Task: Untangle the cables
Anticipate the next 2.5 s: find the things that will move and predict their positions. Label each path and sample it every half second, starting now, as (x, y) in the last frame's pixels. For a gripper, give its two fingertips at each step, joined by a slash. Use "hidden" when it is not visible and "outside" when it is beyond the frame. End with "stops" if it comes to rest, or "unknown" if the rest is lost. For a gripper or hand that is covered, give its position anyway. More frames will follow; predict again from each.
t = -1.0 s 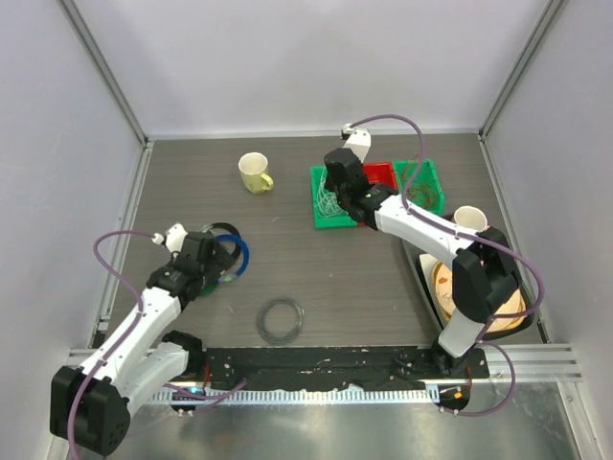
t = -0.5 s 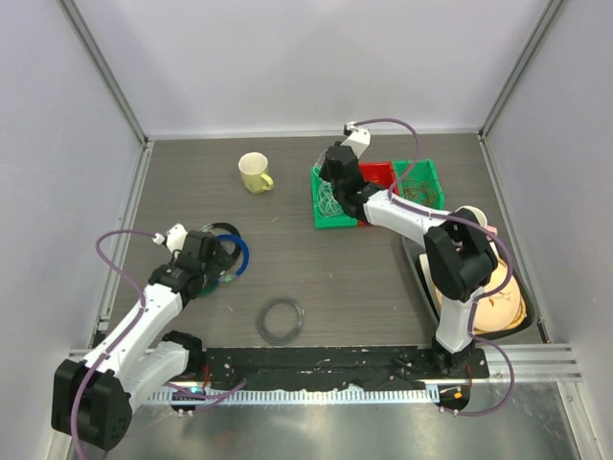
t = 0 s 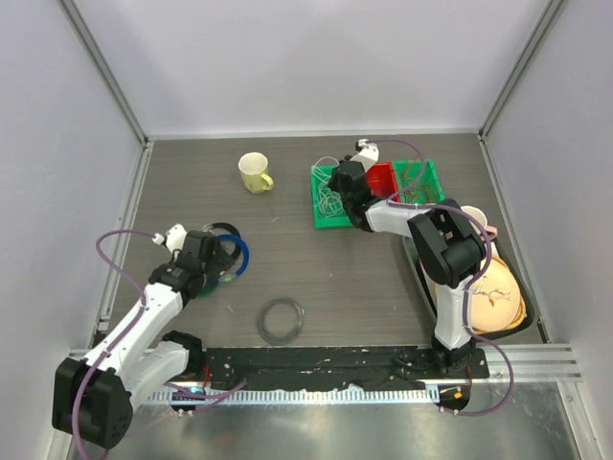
robot's left gripper: (199, 282)/(225, 260) (200, 282)/(226, 261) (199, 283)/(224, 260) (206, 278)/(231, 256) (204, 268)/(230, 246) (197, 269)/(223, 247)
robot's right gripper: (334, 171)/(334, 171) (334, 187)/(334, 187) (323, 175)/(345, 178) (345, 189)/(376, 190) (391, 218)/(422, 229) (390, 231)/(421, 242)

